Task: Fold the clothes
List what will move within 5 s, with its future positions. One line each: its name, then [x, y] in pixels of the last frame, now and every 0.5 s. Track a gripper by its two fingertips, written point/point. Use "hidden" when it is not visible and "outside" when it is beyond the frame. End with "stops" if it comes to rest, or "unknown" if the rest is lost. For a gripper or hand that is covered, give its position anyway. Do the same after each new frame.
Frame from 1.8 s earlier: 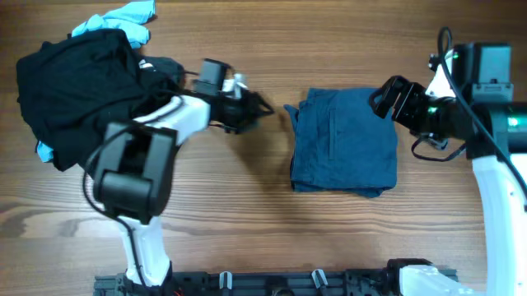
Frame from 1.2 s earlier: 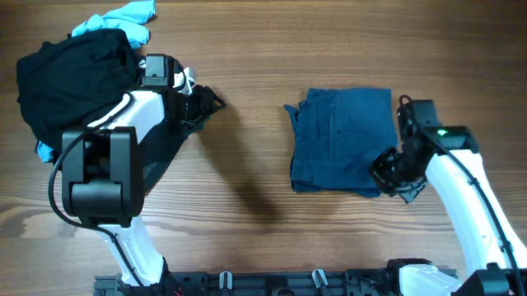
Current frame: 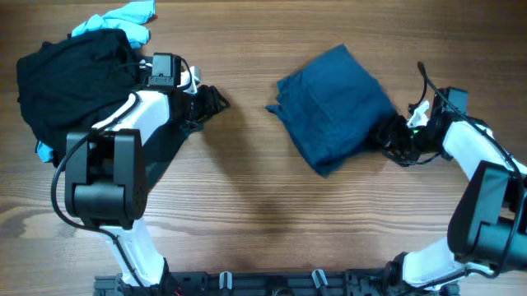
folded navy blue garment: [333, 109] [333, 109] [333, 109] [331, 105] [326, 92] [393, 72] [468, 54] [483, 50] [468, 42] [451, 36] [460, 41]
robot's right gripper: [366, 133]/[380, 150] [357, 148]/[372, 170] [347, 141]/[357, 162] [336, 130]/[341, 137] [338, 116]/[339, 117] [381, 53]/[382, 54] [483, 44]/[484, 45] [498, 39]/[499, 40] [488, 19]/[488, 21] outside [474, 4]/[474, 6]

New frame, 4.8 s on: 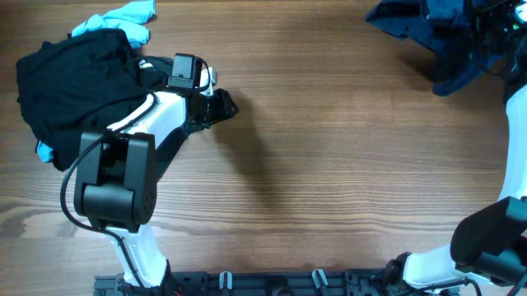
folded navy blue garment: [445, 30] [483, 58] [503, 89] [510, 103] [508, 107] [508, 110] [506, 112] [499, 104] [497, 102] [497, 98] [497, 94]
robot's left gripper: [223, 116]/[238, 110] [224, 115]/[238, 110] [236, 115]/[252, 111] [237, 113]/[253, 110] stops
robot's right gripper: outside [506, 33]/[506, 35] outside outside outside outside [516, 137]/[516, 137] [457, 110]/[457, 110] outside outside [500, 142]/[501, 142]

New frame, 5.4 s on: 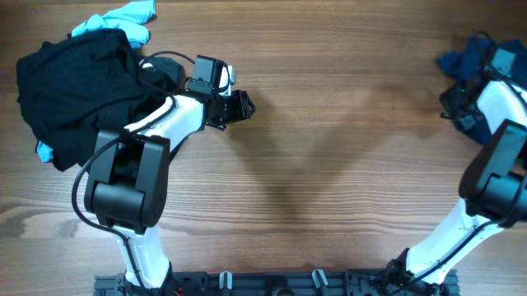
robot's left gripper: [238, 113]/[255, 109] [238, 113]/[255, 109] [237, 112]/[256, 108] [237, 112]/[256, 108] [217, 92]/[245, 89] [179, 100]/[223, 104] [173, 127]/[217, 131] [173, 127]/[217, 131] [122, 108]/[176, 121] [146, 145]/[191, 157] [151, 154]/[192, 161]
robot's right gripper: [451, 110]/[451, 110] [477, 55]/[479, 57] [471, 76]/[476, 88] [471, 72]/[478, 85] [467, 22]/[491, 39] [365, 53]/[404, 50] [346, 57]/[386, 51] stops

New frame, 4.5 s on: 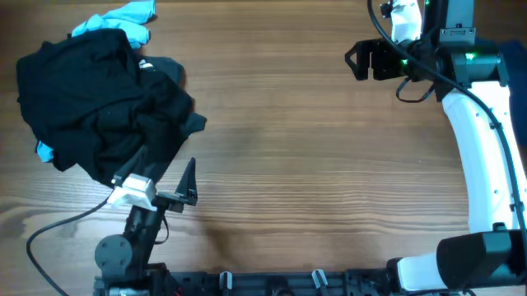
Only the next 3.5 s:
robot's right gripper: [347, 57]/[387, 51] [347, 57]/[387, 51] [347, 57]/[387, 51] [378, 35]/[433, 18] [370, 133]/[420, 116] [364, 154]/[405, 149] stops

